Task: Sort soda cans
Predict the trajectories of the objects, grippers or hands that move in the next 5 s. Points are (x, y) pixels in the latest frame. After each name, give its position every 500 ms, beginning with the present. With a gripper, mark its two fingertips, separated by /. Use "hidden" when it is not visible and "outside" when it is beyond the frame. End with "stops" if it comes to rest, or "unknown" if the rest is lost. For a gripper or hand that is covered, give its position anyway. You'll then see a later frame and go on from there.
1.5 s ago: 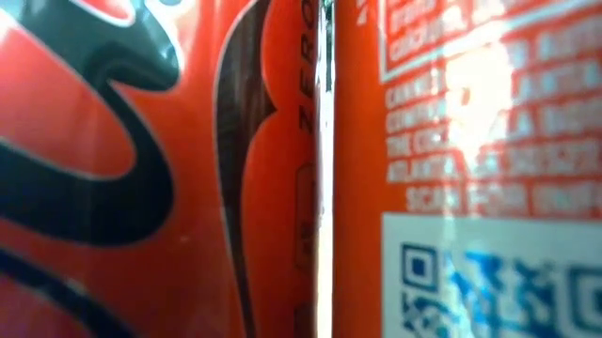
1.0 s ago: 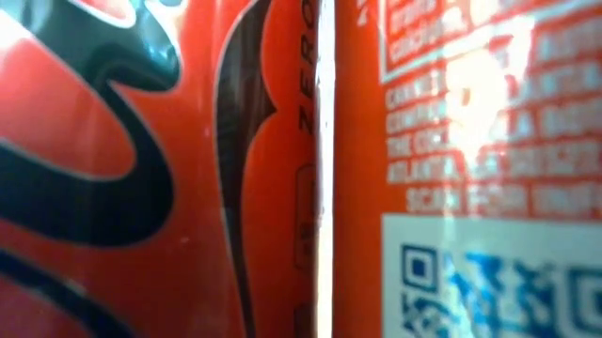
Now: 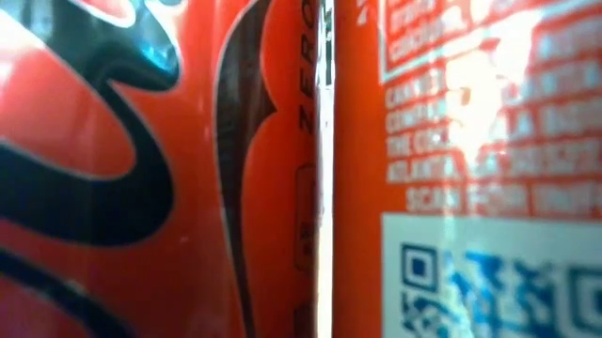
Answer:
orange Fanta can: (475, 164) (475, 164) (475, 164) (475, 164) (464, 164) stops

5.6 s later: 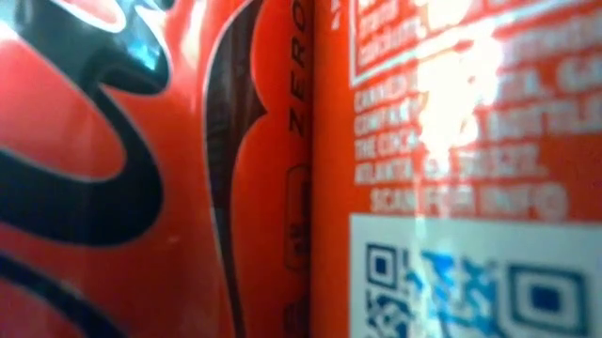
red and black Coke Zero can: (149, 169) (149, 169) (149, 169) (149, 169) (149, 169) (149, 169) (149, 169) (149, 169) (149, 169) (149, 169) (164, 162)

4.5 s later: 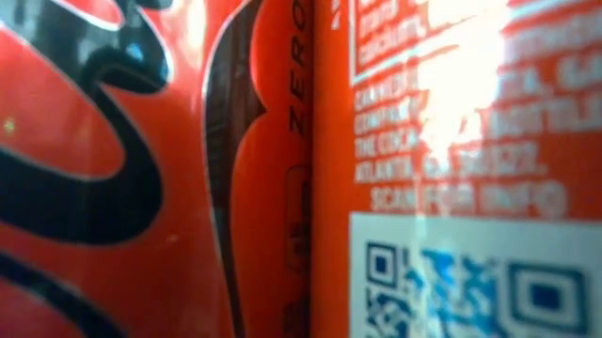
red and black Coke Zero can: (149, 169) (164, 162) (179, 155) (270, 160) (362, 165) (356, 168) (345, 168) (328, 164) (320, 161) stops
left gripper: outside outside (246, 11)/(235, 52) (318, 70)/(303, 99) (390, 130)/(372, 146) (381, 129)/(363, 145) (368, 117)/(349, 134) (352, 92)/(331, 113) (344, 61)/(315, 88) (254, 47)/(247, 76) (192, 48)/(197, 77)
right gripper: outside outside outside outside outside outside outside outside outside (289, 24)/(353, 42) (290, 60)/(353, 73)

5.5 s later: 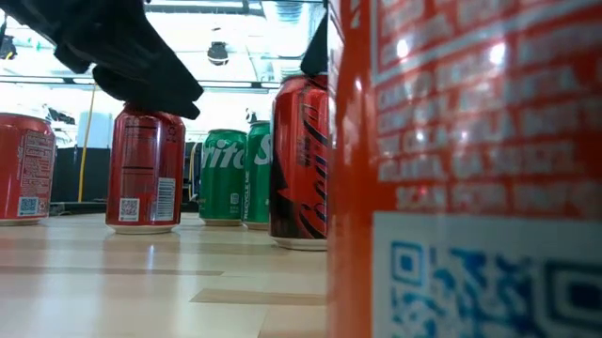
red and black Coke Zero can: (320, 162) (321, 162) (321, 148) (327, 96) hidden hidden hidden hidden hidden hidden hidden
left gripper: (202, 91)/(198, 115) (215, 84)/(210, 109) (217, 85)/(211, 109) (220, 85)/(212, 110) (223, 81)/(214, 108) (220, 80)/(213, 107) (226, 82)/(217, 108) (229, 83)/(219, 108) (229, 83)/(219, 108) (229, 83)/(219, 108) (261, 59)/(225, 89)
right gripper: (303, 71)/(353, 86) (307, 97)/(348, 108) (317, 110)/(339, 114) (336, 52)/(350, 61) outside outside outside outside outside outside outside

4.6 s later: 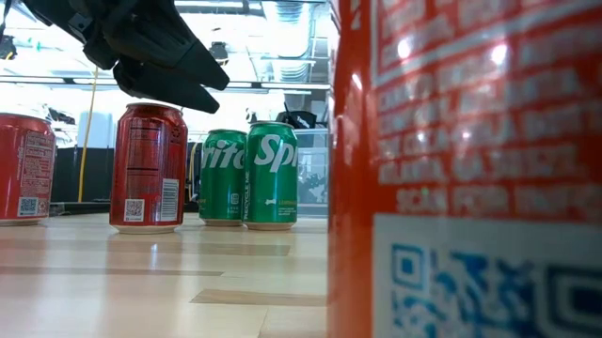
orange Fanta can: (472, 164) (472, 164) (472, 164) (475, 164) (491, 164) (501, 164) (503, 164) (470, 161) (484, 148) (400, 138) (325, 131)
left gripper: (229, 83)/(219, 108) (270, 53)/(226, 84) (311, 24)/(233, 60) (352, 0)/(252, 45) (396, 0)/(315, 65) (405, 14)/(328, 97) (390, 38)/(314, 124) (357, 47)/(290, 134) (334, 86)/(296, 164) (319, 82)/(282, 158) (301, 83)/(263, 155)

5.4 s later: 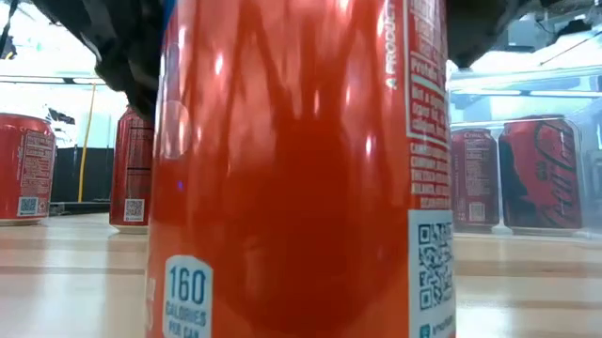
orange Fanta can: (301, 136) (301, 136) (301, 136) (356, 131) (439, 134) (427, 134) (419, 72) (427, 14) (457, 38) (461, 106) hidden
left gripper: (259, 56)/(230, 127) (193, 0)/(171, 45) (216, 0)/(188, 66) (273, 19)/(243, 127) (355, 69)/(301, 135) (356, 79)/(304, 139) (350, 16)/(293, 70) outside outside outside outside
right gripper: (414, 0)/(419, 75) outside outside outside (489, 0)/(447, 28) (446, 9)/(415, 44) outside outside (449, 7)/(475, 17) (448, 77)/(483, 83) (437, 98)/(501, 101)

